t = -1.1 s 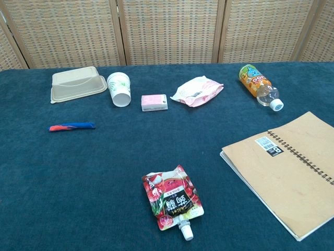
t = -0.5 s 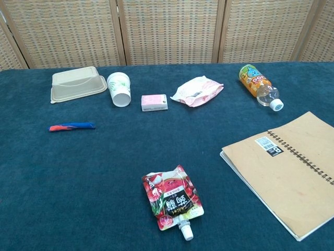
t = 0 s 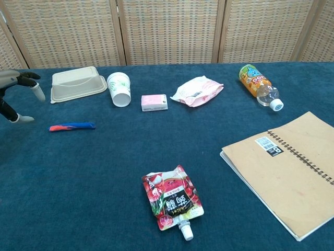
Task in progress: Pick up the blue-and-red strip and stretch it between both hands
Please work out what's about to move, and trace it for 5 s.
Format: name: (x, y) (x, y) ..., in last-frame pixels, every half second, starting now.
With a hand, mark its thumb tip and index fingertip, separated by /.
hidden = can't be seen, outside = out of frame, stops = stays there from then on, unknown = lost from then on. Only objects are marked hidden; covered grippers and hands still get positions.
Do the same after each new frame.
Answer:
blue-and-red clay strip: (72, 126) (72, 126) (72, 126) (72, 126) (73, 127) (73, 126) (75, 122) (114, 87) (166, 63) (202, 68) (221, 69)
left robot hand: (33, 119)/(43, 100) (47, 126)/(53, 113) (56, 128)/(60, 120) (58, 132)/(61, 124) (59, 133)/(61, 126) (61, 132)/(61, 125) (64, 127)/(64, 121) (101, 100)/(101, 93) (153, 86)/(153, 78) (187, 92)/(186, 83) (203, 93)/(202, 84)
right robot hand: outside outside outside outside outside outside outside outside outside (291, 63)/(270, 32) (255, 59)/(244, 40)

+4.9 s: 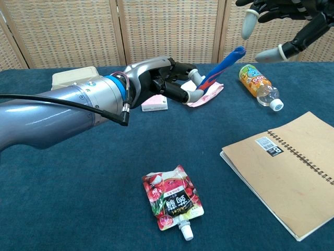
blue-and-red clay strip: (220, 68) (226, 69) (229, 68) (231, 67) (233, 64) (231, 61) (224, 61) (205, 63) (209, 63) (255, 97) (290, 144)
left robot hand: (202, 93)/(201, 84) (207, 93)/(206, 85) (209, 92)/(208, 84) (211, 92)/(210, 84) (212, 91)/(211, 83) (205, 86)/(204, 79) (171, 75)/(171, 70) (101, 66)/(102, 62) (51, 57)/(52, 53) outside outside
right robot hand: (257, 58)/(245, 38) (248, 62)/(239, 45) (242, 65)/(237, 51) (240, 64)/(238, 54) (240, 60)/(238, 52) (243, 57)/(241, 50) (261, 57)/(258, 50) (296, 63)/(292, 57) (321, 67)/(318, 62) outside outside

